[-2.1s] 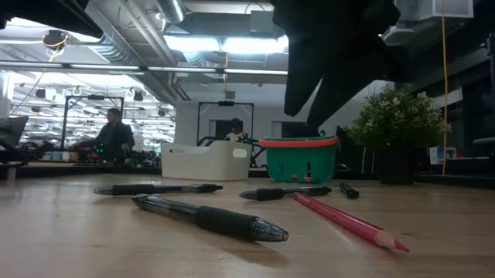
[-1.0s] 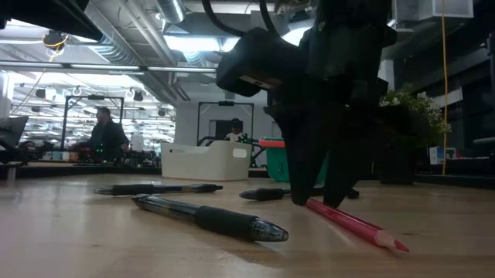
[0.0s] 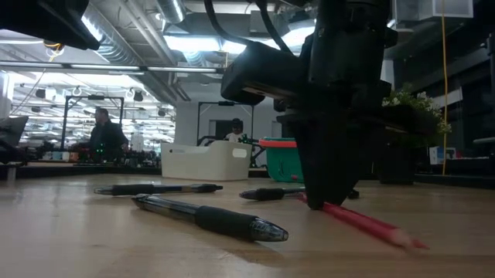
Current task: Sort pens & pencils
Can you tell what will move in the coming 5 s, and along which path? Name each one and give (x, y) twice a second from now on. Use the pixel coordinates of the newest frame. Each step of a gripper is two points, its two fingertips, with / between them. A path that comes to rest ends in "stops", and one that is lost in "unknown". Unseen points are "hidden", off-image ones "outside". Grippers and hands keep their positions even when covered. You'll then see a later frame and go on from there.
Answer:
red pencil: (362, 222) (375, 220) (388, 217) (387, 215) (379, 212) (340, 205) stops
black retractable pen: (285, 193) (285, 193) (284, 193) (282, 192) (280, 192) (269, 189) stops
robot's right gripper: (326, 234)/(340, 234) (333, 239)/(343, 238) (330, 237)/(337, 235) (329, 235)/(332, 234) (315, 210)/(317, 209) (294, 194)/(295, 194) (277, 186)/(279, 185) (289, 110)/(291, 110) (293, 124)/(308, 127) (297, 155)/(311, 154) (306, 203)/(319, 199)

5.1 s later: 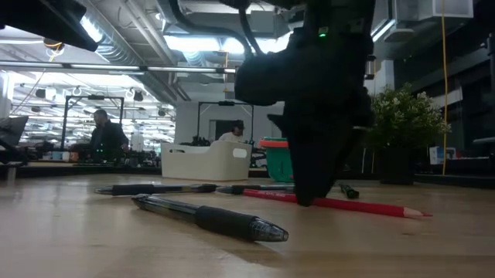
red pencil: (338, 204) (338, 204) (338, 204) (338, 204) (337, 204) (334, 203) (332, 200) (323, 186) (322, 195) (322, 202) (323, 202)
robot's right gripper: (302, 204)/(315, 200) (289, 201)/(302, 198) (291, 208)/(304, 205) (295, 213)/(307, 210) (301, 214)/(306, 212) (302, 213)/(304, 213) (297, 207)/(299, 207) (288, 182)/(288, 182) (286, 161)/(286, 161) (290, 160)/(295, 161) (287, 170)/(301, 170)

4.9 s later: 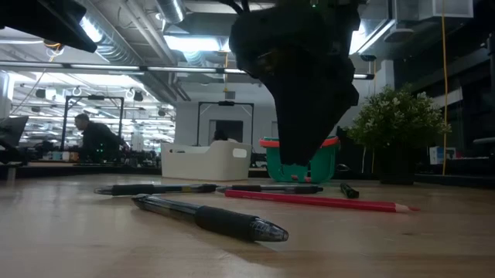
red pencil: (322, 202) (326, 202) (326, 202) (326, 202) (319, 202) (315, 202) (312, 202) (304, 202) (300, 202) stops
robot's right gripper: (286, 164)/(299, 165) (295, 207)/(306, 202) (304, 218)/(308, 216) (300, 217)/(302, 217) (295, 217)/(296, 217) (291, 216)/(292, 216) (275, 202)/(275, 202) (271, 195)/(272, 195) (269, 193)/(272, 193) (263, 192)/(272, 191) (257, 201)/(264, 201)

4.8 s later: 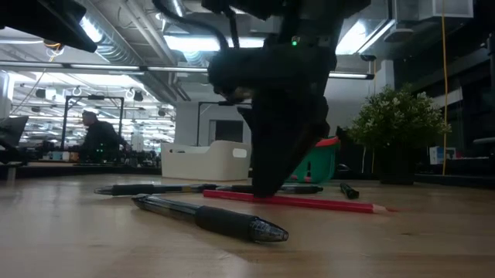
red pencil: (300, 202) (300, 202) (300, 202) (300, 202) (299, 202) (286, 200) (266, 198) stops
robot's right gripper: (257, 195)/(265, 194) (261, 205)/(268, 205) (281, 217)/(288, 218) (286, 229)/(293, 227) (284, 227)/(289, 225) (279, 225)/(280, 224) (255, 217)/(256, 217) (247, 191)/(247, 191) (253, 189)/(253, 189) (237, 179)/(240, 179) (223, 163)/(232, 165)

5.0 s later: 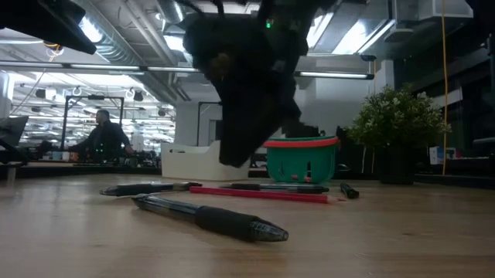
red pencil: (268, 195) (268, 195) (268, 195) (268, 194) (268, 194) (268, 194) (269, 177) (270, 148) (271, 120) (273, 97) (274, 93)
robot's right gripper: (223, 163)/(232, 165) (235, 172)/(248, 176) (253, 203)/(263, 201) (262, 206)/(268, 203) (266, 206)/(268, 205) (263, 206)/(265, 205) (251, 191)/(253, 190) (260, 165)/(261, 165) (267, 126)/(268, 125) (275, 100)/(276, 99) (268, 94)/(269, 93)

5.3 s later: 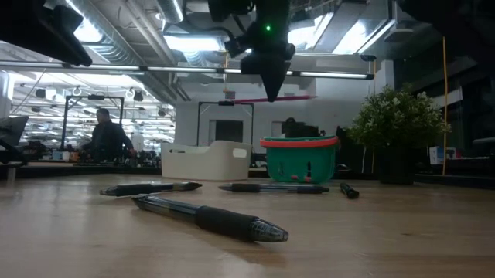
red pencil: (275, 99) (285, 108) (292, 116) (296, 125) (302, 124) (311, 134) (298, 147) (298, 161) (299, 171) stops
robot's left gripper: (89, 64)/(80, 64) (83, 79)/(76, 80) (83, 79)/(76, 80) (68, 88)/(58, 89) (64, 90)/(55, 90) (64, 90)/(54, 90) (64, 90)/(54, 90) (64, 90)/(54, 90) (64, 90)/(55, 89) (86, 75)/(80, 74) (84, 50)/(75, 46)
robot's right gripper: (272, 101)/(273, 100) (283, 111)/(284, 110) (291, 119)/(293, 118) (295, 127)/(297, 126) (298, 126)/(300, 126) (308, 137)/(310, 136) (294, 139)/(295, 139) (295, 139)/(296, 139) (295, 138)/(302, 137) (299, 95)/(304, 93) (284, 52)/(287, 53)

